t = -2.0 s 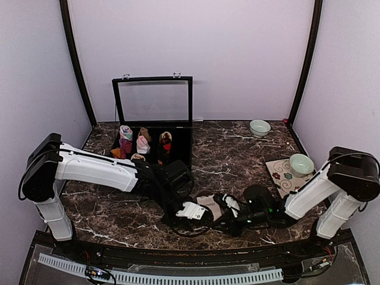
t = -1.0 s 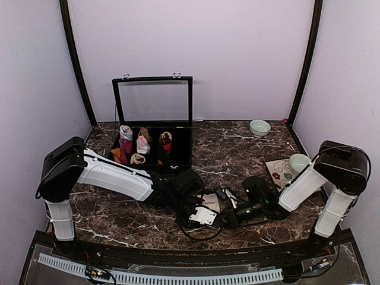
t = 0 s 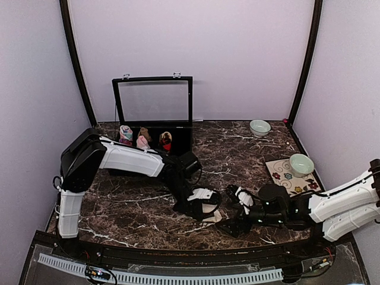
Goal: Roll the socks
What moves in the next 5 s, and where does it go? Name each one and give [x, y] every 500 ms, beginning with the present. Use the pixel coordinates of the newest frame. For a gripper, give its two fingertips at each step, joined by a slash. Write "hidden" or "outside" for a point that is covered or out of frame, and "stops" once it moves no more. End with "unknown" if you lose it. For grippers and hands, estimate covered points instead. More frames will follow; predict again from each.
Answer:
beige sock with brown trim: [210, 209] [210, 209] [210, 209] [210, 208] [209, 208] [206, 205] [200, 204] [200, 205] [201, 203] [202, 202] [204, 203]
robot's left gripper: [201, 217]/[200, 219] [201, 217]/[200, 219] [201, 216]/[200, 219] [201, 215]/[200, 217] [201, 215]/[199, 217] [199, 214]/[197, 216] [184, 207]/[182, 212] [182, 201]/[179, 210] [195, 209]/[192, 218] [194, 208]/[192, 213] [196, 210]/[196, 212]
robot's right gripper: [216, 224]/[228, 205] [219, 217]/[234, 196] [212, 233]/[217, 209] [209, 231]/[209, 215] [207, 222]/[207, 208] [205, 218]/[205, 215] [198, 219]/[199, 217] [200, 219]/[201, 218] [200, 219]/[201, 218] [200, 219]/[201, 218] [207, 217]/[219, 208]

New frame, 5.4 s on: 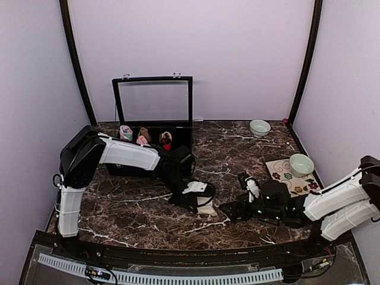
robot's left gripper: [196, 211]/[195, 212] [196, 211]/[195, 212] [196, 211]/[195, 212] [196, 211]/[195, 212] [196, 211]/[196, 212] [196, 210]/[195, 213] [175, 196]/[175, 205] [187, 201]/[183, 212] [195, 204]/[190, 215] [199, 207]/[194, 218] [200, 201]/[196, 211]
robot's right gripper: [220, 206]/[236, 197] [218, 219]/[222, 207] [205, 216]/[205, 209] [204, 216]/[204, 207] [201, 211]/[202, 201] [203, 210]/[203, 205] [200, 209]/[200, 207] [202, 210]/[203, 208] stops

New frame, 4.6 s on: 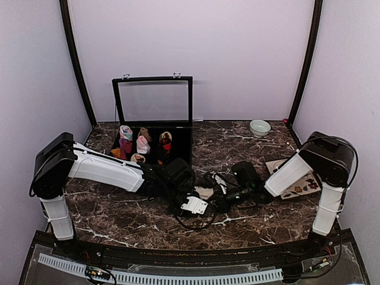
beige sock with brown trim: [204, 201] [204, 201] [206, 201] [206, 202] [207, 203] [207, 206] [205, 208] [202, 210] [201, 212] [202, 212] [200, 210]
robot's left gripper: [199, 204]/[194, 215] [200, 201]/[198, 208] [199, 204]/[198, 207] [198, 206]/[197, 208] [197, 208]/[196, 210] [197, 213]/[196, 214] [196, 217]/[195, 218] [197, 217]/[196, 218] [197, 217]/[197, 218] [195, 205]/[189, 222] [182, 170]/[182, 194]
robot's right gripper: [204, 209]/[204, 208] [204, 209]/[205, 208] [206, 210]/[211, 203] [221, 199]/[234, 188] [220, 187]/[236, 178] [228, 210]/[241, 192] [209, 216]/[215, 202] [202, 220]/[205, 212] [201, 220]/[203, 214] [201, 218]/[202, 217] [201, 218]/[201, 218]

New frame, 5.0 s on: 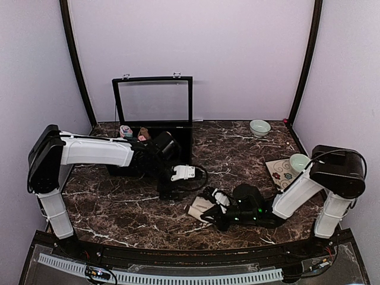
beige sock with brown trim: [200, 210] [199, 210] [201, 211] [202, 211] [204, 211] [209, 213] [209, 212] [209, 212] [208, 211] [206, 211] [205, 211]
robot's left gripper: [182, 176]/[181, 200] [191, 189]/[183, 211] [195, 204]/[188, 219] [198, 204]/[190, 220] [197, 209]/[193, 217] [201, 212]/[199, 215] [200, 215]/[198, 219] [200, 215]/[199, 218] [201, 215]/[200, 218] [201, 215]/[200, 218] [198, 214]/[191, 224]
robot's right gripper: [202, 218]/[203, 217] [202, 217]/[202, 216] [205, 217]/[205, 217] [205, 217]/[205, 217] [205, 217]/[205, 217] [210, 216]/[217, 212] [224, 222]/[239, 210] [234, 206]/[252, 199] [216, 226]/[223, 212] [206, 221]/[209, 210] [206, 218]/[207, 214]

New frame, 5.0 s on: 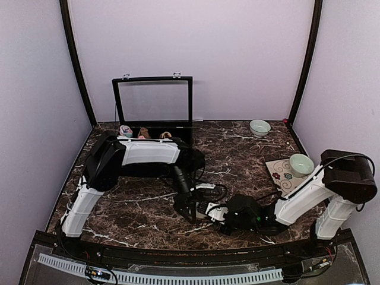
beige sock with brown trim: [205, 211] [203, 210] [202, 210] [202, 210] [202, 210] [202, 210] [204, 210] [208, 211] [207, 213] [198, 221] [198, 221]
robot's left gripper: [199, 214]/[193, 223] [190, 200]/[184, 219] [196, 198]/[189, 221] [202, 198]/[193, 223] [204, 191]/[197, 216] [200, 194]/[194, 215] [196, 210]/[196, 211] [201, 211]/[201, 213] [201, 217]/[200, 217] [194, 224]/[193, 224] [194, 224]/[194, 224]
robot's right gripper: [206, 218]/[207, 214] [205, 216]/[206, 214] [206, 215]/[206, 213] [202, 213]/[203, 212] [202, 213]/[203, 213] [202, 212]/[203, 212] [203, 212]/[204, 212] [222, 213]/[227, 210] [222, 220]/[227, 211] [205, 223]/[210, 211] [206, 216]/[211, 204]

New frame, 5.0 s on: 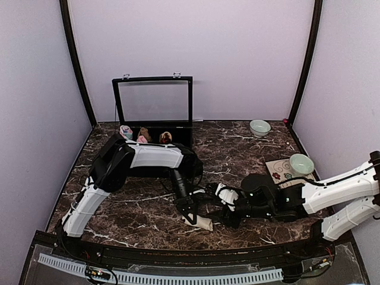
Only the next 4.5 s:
beige sock with brown trim: [198, 221] [198, 221] [195, 221] [195, 221] [195, 220] [187, 211] [176, 199] [174, 192] [171, 184] [175, 173]
robot's left gripper: [194, 224]/[194, 224] [193, 224]/[193, 224] [192, 223]/[192, 224] [173, 174]/[169, 193] [169, 173]/[163, 200] [189, 179]/[178, 209] [181, 178]/[169, 207] [174, 169]/[164, 192] [166, 174]/[164, 178] [171, 165]/[170, 170]
robot's right gripper: [206, 216]/[211, 204] [200, 230]/[203, 219] [197, 226]/[199, 221] [191, 227]/[193, 224] [193, 225]/[195, 224] [184, 209]/[185, 208] [174, 194]/[175, 193] [166, 186]/[167, 186] [165, 182]/[166, 182] [169, 170]/[173, 170]

